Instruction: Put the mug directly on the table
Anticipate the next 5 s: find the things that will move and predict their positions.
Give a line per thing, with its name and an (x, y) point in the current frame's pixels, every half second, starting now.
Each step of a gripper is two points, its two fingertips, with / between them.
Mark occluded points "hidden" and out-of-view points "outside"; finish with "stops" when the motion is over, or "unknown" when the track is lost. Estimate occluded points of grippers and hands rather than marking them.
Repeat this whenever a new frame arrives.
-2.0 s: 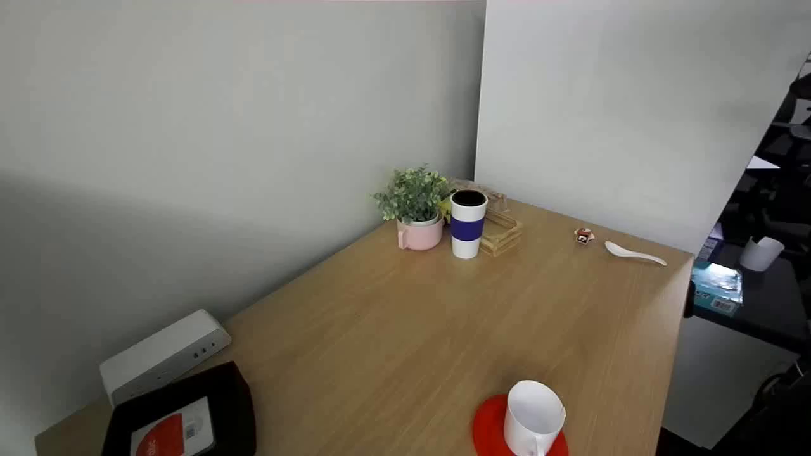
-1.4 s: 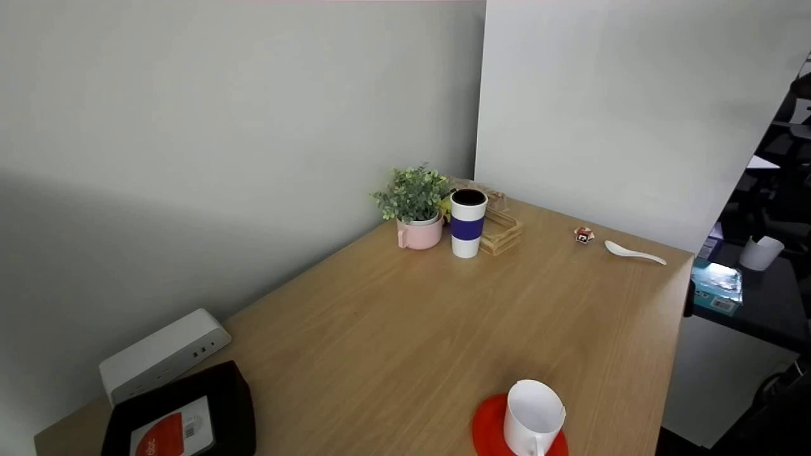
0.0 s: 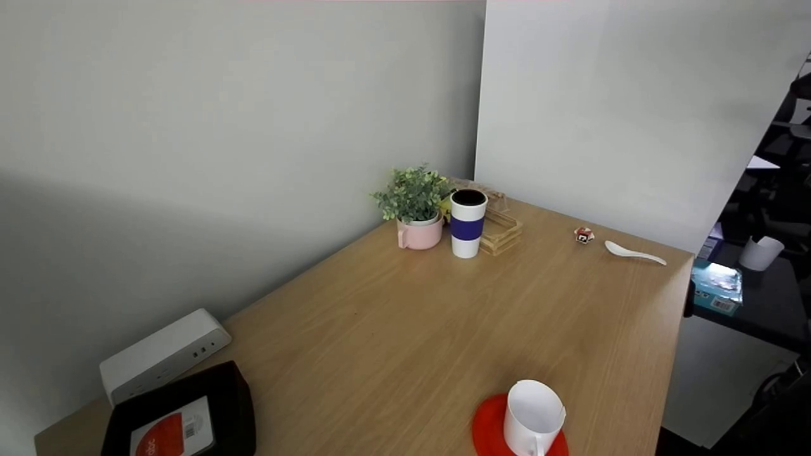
gripper: outside outside outside outside outside outside (805, 38)/outside (749, 58)/outside (744, 58)/outside (667, 105)/(721, 123) (611, 171)/(667, 184)

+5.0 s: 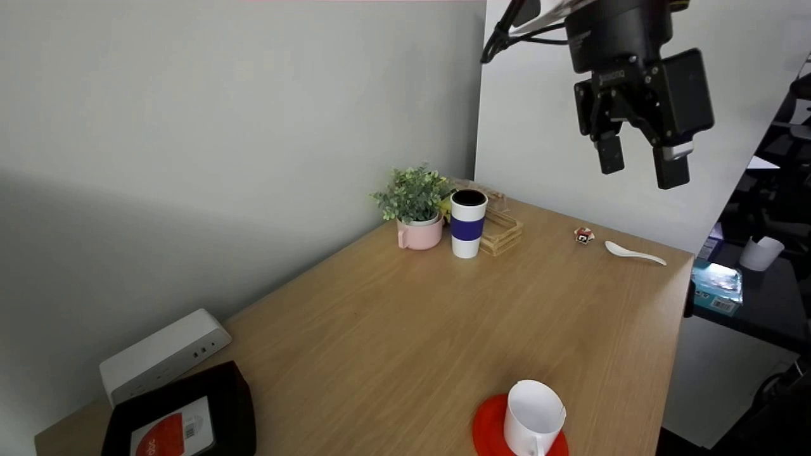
gripper: (611, 171)/(667, 184) (604, 171)/(658, 181) (533, 191)/(565, 217) (498, 233)/(524, 267) (499, 264)/(523, 300) (500, 269)/(523, 305) (508, 310)/(527, 348) (502, 329)/(517, 366) (497, 334)/(507, 370) (484, 330)/(490, 368) (470, 334)/(468, 378)

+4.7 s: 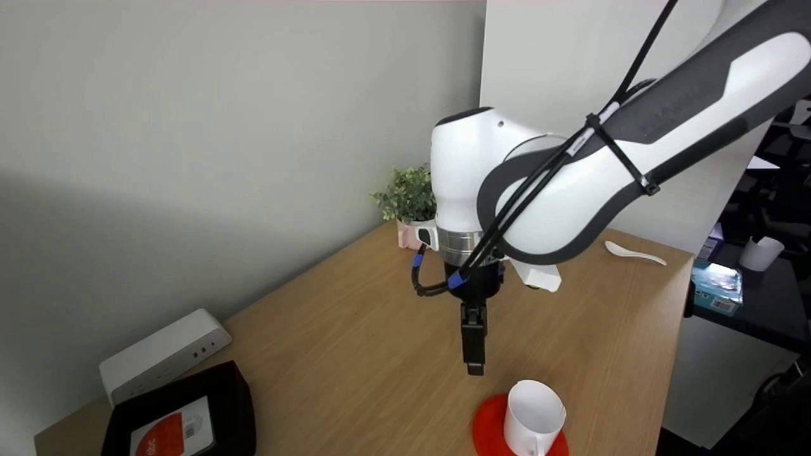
gripper: (476, 330)/(477, 371) (466, 333)/(460, 379) (481, 333)/(470, 382) (481, 334)/(470, 384) (485, 344)/(470, 395) (488, 339)/(468, 388) (516, 357)/(492, 407) (541, 371)/(511, 418) (549, 367)/(511, 404) (555, 362)/(515, 390) (560, 369)/(520, 395)

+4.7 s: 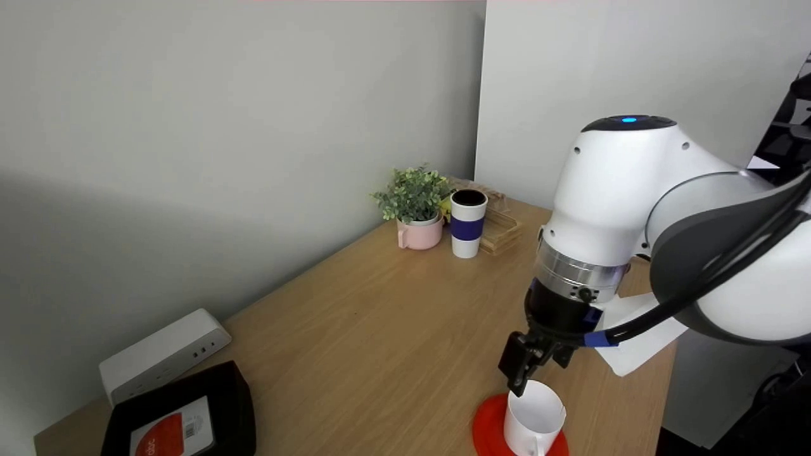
white mug: (533, 421) (533, 421) (533, 421) (534, 421) (537, 421) (532, 418) (525, 405) (515, 369) (506, 325) (501, 319) (509, 329)
gripper: (557, 363)/(516, 390) (568, 375)/(528, 402) (584, 384)/(544, 413) (579, 393)/(549, 416) (565, 404)/(555, 411) (554, 403)/(553, 404) (544, 392)/(543, 393) (531, 350)/(531, 351) (523, 308)/(523, 309) (519, 308)/(518, 308) (528, 323)/(528, 324)

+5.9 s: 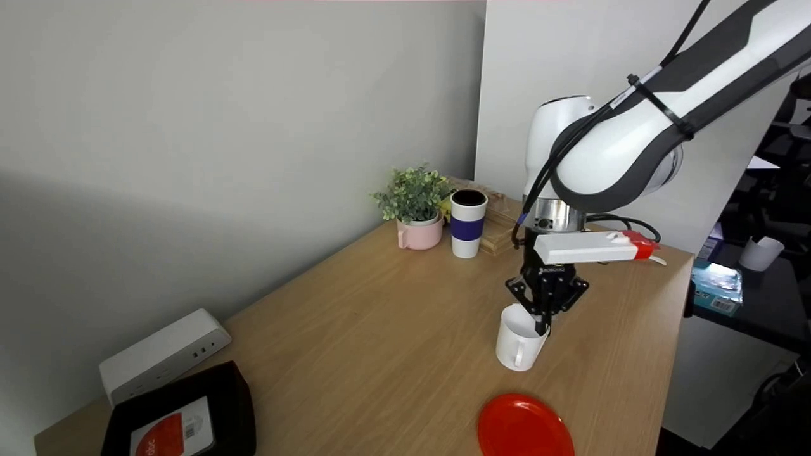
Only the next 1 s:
white mug: (521, 337) (521, 342) (517, 355)
gripper: (544, 334)/(543, 334) (544, 337)/(541, 337) (548, 338)/(525, 338)

